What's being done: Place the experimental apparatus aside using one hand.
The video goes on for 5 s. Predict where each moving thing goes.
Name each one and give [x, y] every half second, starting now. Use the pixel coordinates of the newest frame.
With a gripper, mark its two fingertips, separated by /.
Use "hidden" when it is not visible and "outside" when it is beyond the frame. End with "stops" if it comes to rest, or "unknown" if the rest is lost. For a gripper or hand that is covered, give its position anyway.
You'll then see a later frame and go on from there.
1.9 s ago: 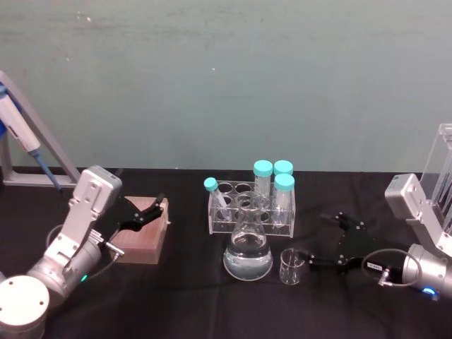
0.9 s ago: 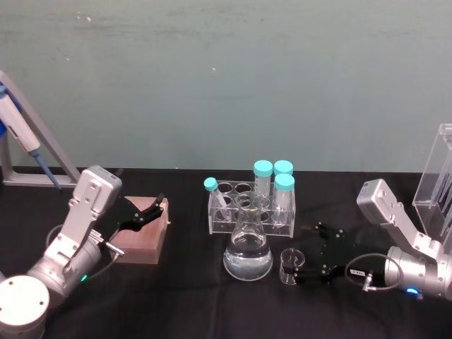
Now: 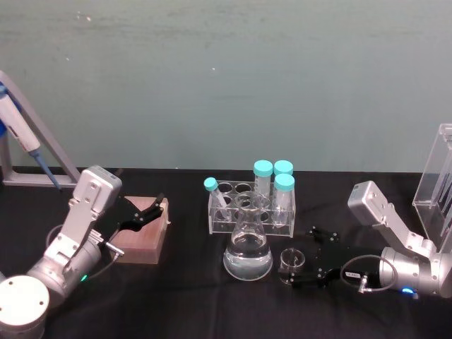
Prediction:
small glass beaker: [291, 266] [291, 266] [291, 266] [291, 266] [291, 266] [291, 267] [290, 268] [291, 266] [295, 256] [309, 241] [318, 229]
robot's right gripper: [282, 274]/[298, 238] [281, 277]/[296, 241] [278, 278]/[293, 242] [278, 281]/[293, 245] [278, 280]/[294, 244] [279, 277]/[292, 246] [281, 271]/[290, 252] [281, 271]/[290, 252] [288, 258]/[297, 240] [301, 242]/[313, 225] [312, 226]/[326, 211]

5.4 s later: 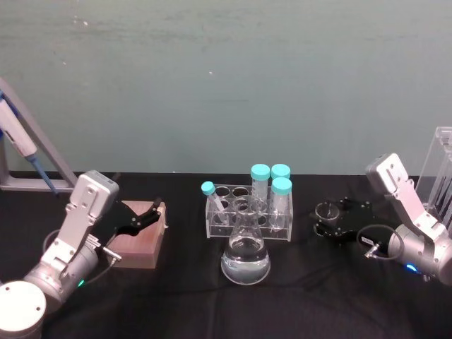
small glass beaker: [326, 220] [336, 208] [346, 202] [354, 197] [366, 196] [375, 196] [383, 194] [386, 195] [386, 195] stops
robot's right gripper: [318, 215]/[333, 201] [328, 202]/[345, 190] [336, 195]/[354, 185] [344, 190]/[364, 181] [356, 188]/[376, 180] [368, 187]/[388, 180] [374, 189]/[395, 181] stops

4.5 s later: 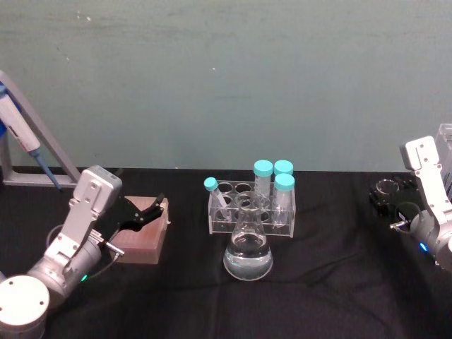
small glass beaker: [384, 196] [382, 197] [375, 203] [381, 204] stops
robot's right gripper: [375, 191]/[396, 184] [376, 191]/[396, 184] [370, 193]/[402, 182] [367, 194]/[406, 181] [367, 194]/[406, 181] [367, 193]/[406, 179] [360, 190]/[398, 174] [344, 194]/[380, 174] [330, 198]/[364, 175] [310, 208]/[341, 180] [293, 217]/[320, 186]

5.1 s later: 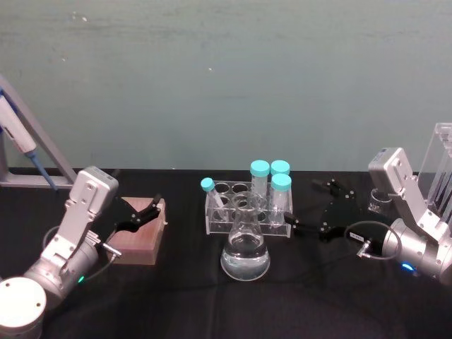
robot's right gripper: [291, 218]/[318, 187] [280, 224]/[304, 191] [272, 229]/[294, 195] [261, 232]/[281, 198] [251, 233]/[270, 199] [243, 231]/[263, 197] [240, 226]/[260, 194] [237, 224]/[257, 193] [236, 228]/[256, 197] stops

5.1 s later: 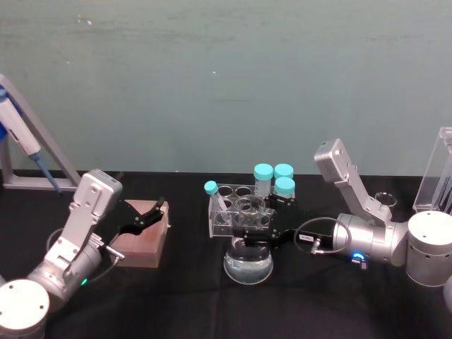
conical flask with liquid: [248, 242] [249, 243] [251, 243] [257, 237] [266, 232] [284, 232] [305, 231] [331, 226] [353, 222] [371, 225] [381, 224]
robot's right gripper: [236, 228]/[254, 199] [240, 221]/[249, 206] [241, 220]/[250, 206] [250, 207]/[259, 193] [259, 211]/[268, 196] [277, 210]/[287, 196] [299, 210]/[310, 196] [326, 204]/[339, 192] [350, 198]/[364, 188] [367, 201]/[383, 193] [383, 198]/[399, 190]

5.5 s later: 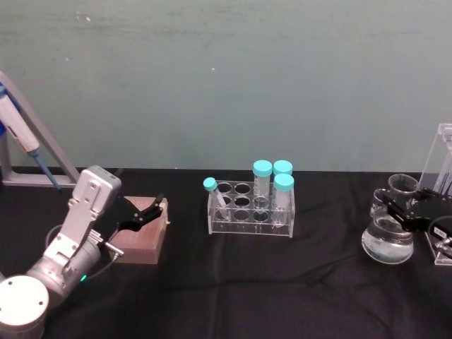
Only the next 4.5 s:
robot's right gripper: [389, 198]/[406, 191] [389, 199]/[406, 192] [388, 200]/[405, 193] [388, 202]/[405, 195] [388, 202]/[405, 195] [384, 206]/[408, 196] [378, 208]/[415, 193] [378, 207]/[415, 192] [380, 206]/[417, 191] [382, 206]/[419, 192]

